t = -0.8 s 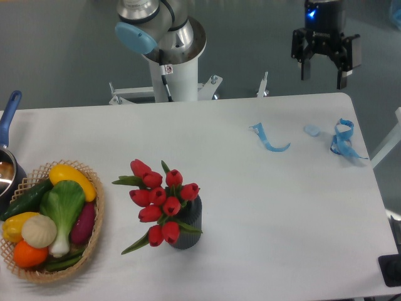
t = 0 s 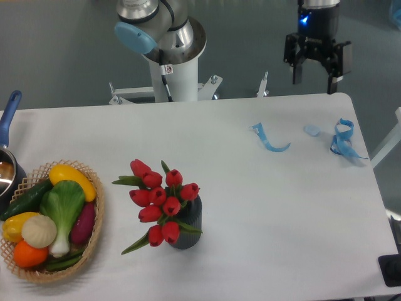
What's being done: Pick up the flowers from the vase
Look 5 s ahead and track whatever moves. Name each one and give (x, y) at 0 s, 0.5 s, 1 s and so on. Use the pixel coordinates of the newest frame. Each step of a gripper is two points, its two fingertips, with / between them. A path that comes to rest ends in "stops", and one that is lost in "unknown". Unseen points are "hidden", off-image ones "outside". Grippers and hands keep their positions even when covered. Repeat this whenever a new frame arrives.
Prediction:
red tulip bouquet: (162, 204) (162, 204) (162, 204) (162, 204) (162, 204) (162, 204) (162, 204) (163, 210) (165, 215) (161, 214) (153, 201)
dark gray ribbed vase: (184, 220) (184, 220) (184, 220) (184, 220) (184, 220) (184, 220) (184, 220) (180, 221) (176, 222) stops
gripper: (332, 91)/(299, 82) (312, 102)/(279, 93) (287, 125)/(252, 112) (254, 148)/(219, 130) (226, 173)/(194, 151) (205, 193)/(176, 168) (200, 205)/(172, 179) (191, 219)/(165, 191) (183, 219)/(169, 204) (181, 216)/(171, 206) (170, 200)/(159, 190)

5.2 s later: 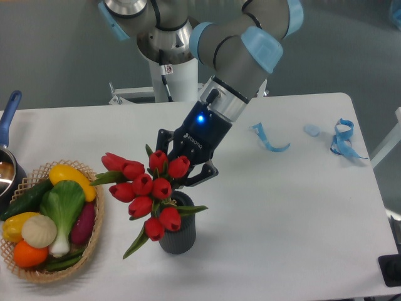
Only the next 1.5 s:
red tulip bouquet: (149, 193) (154, 179) (175, 158) (238, 145)
gripper: (166, 195)/(155, 185) (172, 189)/(158, 178) (176, 162)/(159, 152) (244, 154)/(225, 146)

